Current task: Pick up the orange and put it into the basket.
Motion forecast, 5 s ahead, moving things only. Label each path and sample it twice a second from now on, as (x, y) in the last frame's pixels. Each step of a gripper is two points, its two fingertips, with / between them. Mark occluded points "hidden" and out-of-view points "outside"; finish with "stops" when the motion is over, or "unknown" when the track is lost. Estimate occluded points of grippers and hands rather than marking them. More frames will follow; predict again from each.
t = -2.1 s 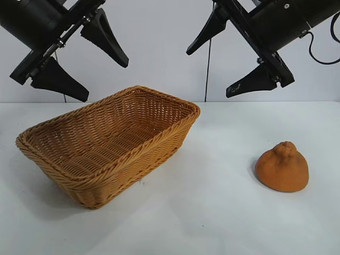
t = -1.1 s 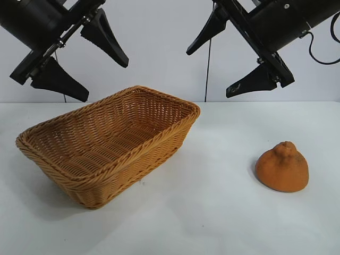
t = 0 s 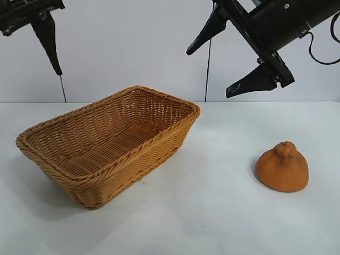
brown wicker basket: (108, 145) (108, 145) (108, 145) (109, 143) (114, 139) (119, 112) (126, 111) (138, 140) (149, 154) stops
robot's left gripper: (7, 97)/(49, 79) (18, 157)/(57, 138) (46, 177)/(79, 157) (50, 198)/(77, 181) (53, 180)/(58, 176) (50, 127)/(55, 124) (54, 127)/(59, 126) (70, 152)/(74, 151) (79, 164)/(88, 162) (70, 129)/(101, 121) outside/(25, 92)

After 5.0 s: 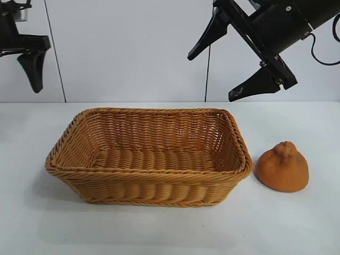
orange with knobby top: (282, 168) (282, 168) (282, 168) (282, 168) (282, 168) (282, 168) (282, 168) (282, 168) (282, 168) (285, 152) (281, 74)
robot's left gripper: outside/(31, 92) outside outside outside stops
robot's right gripper: (197, 72)/(222, 97) (197, 73)/(222, 97) (198, 73)/(223, 98) (198, 73)/(223, 98) (196, 76)/(221, 101) (218, 104)/(248, 122) (267, 133)/(304, 139) (280, 138)/(315, 148) (270, 170)/(303, 180) (287, 166)/(289, 167) (280, 74)/(282, 75)

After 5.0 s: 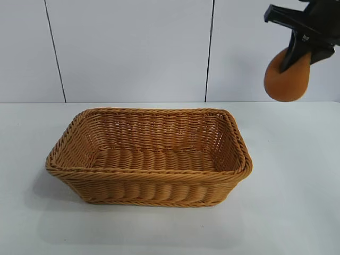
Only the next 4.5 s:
orange with knobby top: (287, 74) (214, 75) (160, 134) (160, 153) (161, 156) stops
robot's right gripper: (283, 79)/(286, 80) (206, 78)/(208, 79) (158, 137)/(160, 137) (148, 152)/(170, 155) (162, 96)/(195, 96) (236, 72)/(269, 71) (298, 69)/(332, 70) (313, 71)/outside outside outside

